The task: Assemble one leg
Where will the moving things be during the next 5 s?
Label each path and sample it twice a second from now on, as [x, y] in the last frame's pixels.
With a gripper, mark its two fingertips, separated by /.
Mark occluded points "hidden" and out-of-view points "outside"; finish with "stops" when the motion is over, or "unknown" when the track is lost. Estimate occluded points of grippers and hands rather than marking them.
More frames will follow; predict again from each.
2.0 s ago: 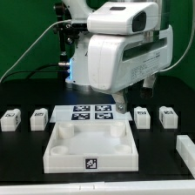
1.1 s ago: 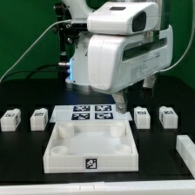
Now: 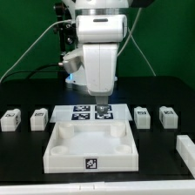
white square tabletop: [91, 146] [91, 146] [91, 146] [92, 147] [93, 147] [95, 148] [98, 149] [113, 154] [137, 161] [144, 161] [144, 161]
gripper: [102, 112]/[103, 101] [103, 113]/[100, 102] [88, 127]/[87, 116] [89, 133]/[88, 122] [88, 129]/[88, 124] [88, 127]/[88, 126] [88, 127]/[88, 126] [101, 132]/[101, 131] [129, 140]/[128, 139] [131, 140]/[131, 139] [132, 144]/[130, 135]

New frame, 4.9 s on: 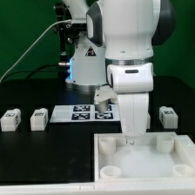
gripper: [132, 144]/[130, 135] [132, 147]/[129, 133] [132, 147]/[129, 133] [146, 131]/[151, 120] [155, 125]/[176, 116] [164, 121]/[193, 116] [164, 119]/[192, 115] [164, 112]/[192, 110] [163, 116]/[190, 114] [159, 116]/[185, 116] [159, 116]/[184, 116]

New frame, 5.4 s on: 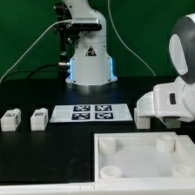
white table leg with tags: [171, 117] [171, 117] [171, 114] [170, 101] [175, 89] [176, 88] [176, 89] [180, 99] [183, 120] [185, 135] [187, 143]
gripper: [164, 116]/[179, 116] [166, 116]/[177, 116] [166, 116]/[177, 116] [164, 99]/[177, 98] [166, 84]/[180, 82] [173, 84]/[187, 82] [169, 82]/[185, 81] [167, 84]/[183, 83] [168, 116]/[185, 113] [175, 126]/[192, 124] [177, 134]/[193, 131]

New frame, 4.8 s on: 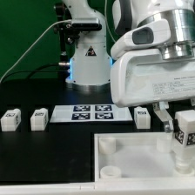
white table leg with tags: [187, 140] [187, 148] [186, 148] stops
gripper: [176, 131]/[193, 128] [177, 140]/[193, 137] [177, 142]/[193, 139] [167, 143]/outside [166, 144]/outside [169, 136]/outside [170, 140]/outside [169, 146]/outside [179, 143]/outside [178, 143]/outside [177, 141]/outside

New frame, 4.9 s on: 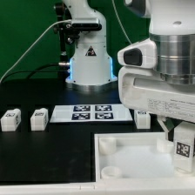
gripper: [176, 141]/outside [178, 140]/[190, 148] [181, 138]/[191, 149] [172, 137]/outside [165, 143]/outside [173, 145]/outside [178, 143]/outside [179, 142]/[189, 151] [180, 142]/[193, 152] [172, 142]/outside [169, 147]/outside

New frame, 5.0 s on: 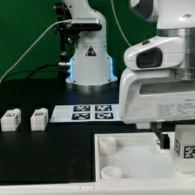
gripper: [169, 147]/outside [181, 147]/outside [175, 147]/outside [169, 144]/[182, 150] [176, 139]/[184, 148] [169, 137]/outside [162, 141]/outside [166, 148]/outside [178, 146]/outside [179, 145]/[193, 151] [187, 144]/[193, 153]

